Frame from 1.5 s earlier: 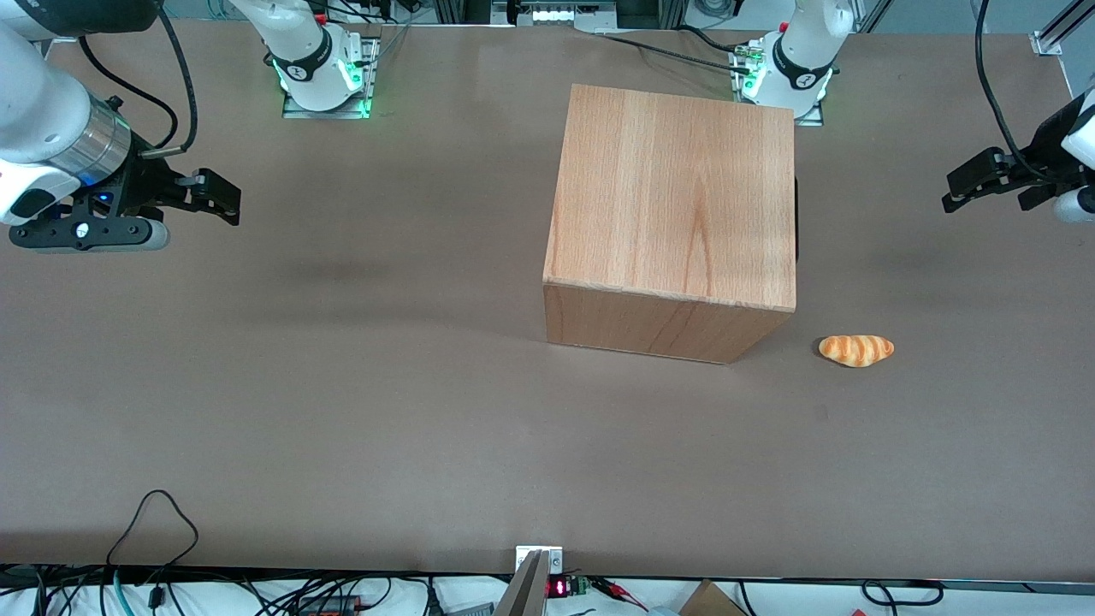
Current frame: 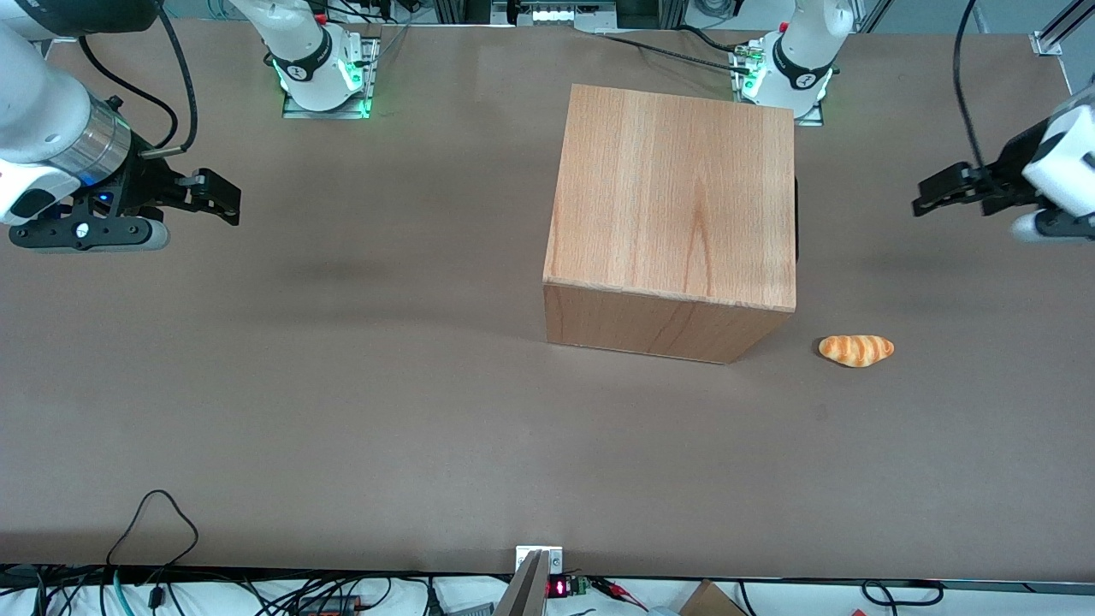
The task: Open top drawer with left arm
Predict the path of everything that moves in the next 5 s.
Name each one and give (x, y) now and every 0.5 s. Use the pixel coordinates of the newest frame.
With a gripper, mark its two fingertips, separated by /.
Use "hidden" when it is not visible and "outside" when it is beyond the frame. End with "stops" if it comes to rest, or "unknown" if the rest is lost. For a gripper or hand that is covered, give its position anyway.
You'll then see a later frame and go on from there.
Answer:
wooden top drawer with black handle: (690, 224) (690, 224) (690, 224) (690, 224) (690, 224) (692, 224) (707, 225) (736, 227) (765, 230) (793, 232) (804, 233)
right gripper: (915, 214)/(912, 202) (846, 227)/(845, 217) (807, 234)/(805, 224) (792, 234)/(792, 222) (789, 230)/(789, 221) (792, 231)/(792, 223) (809, 236)/(809, 228) (839, 243)/(839, 235) (869, 250)/(869, 242) (899, 256)/(899, 247) (910, 258)/(910, 249)

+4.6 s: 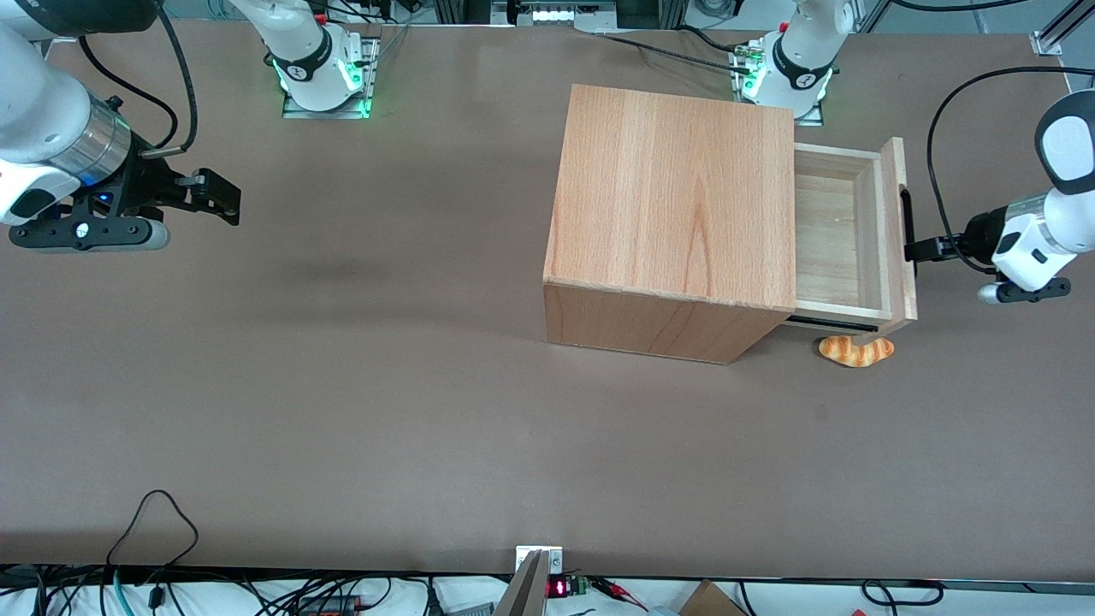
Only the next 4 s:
right gripper: (905, 257)/(905, 248) (912, 258)/(912, 250) (931, 254)/(931, 245) (952, 250)/(950, 239) (981, 245)/(978, 233) (989, 233)/(985, 221) (986, 219)/(982, 207) (982, 205)/(979, 193) (979, 207)/(975, 193)

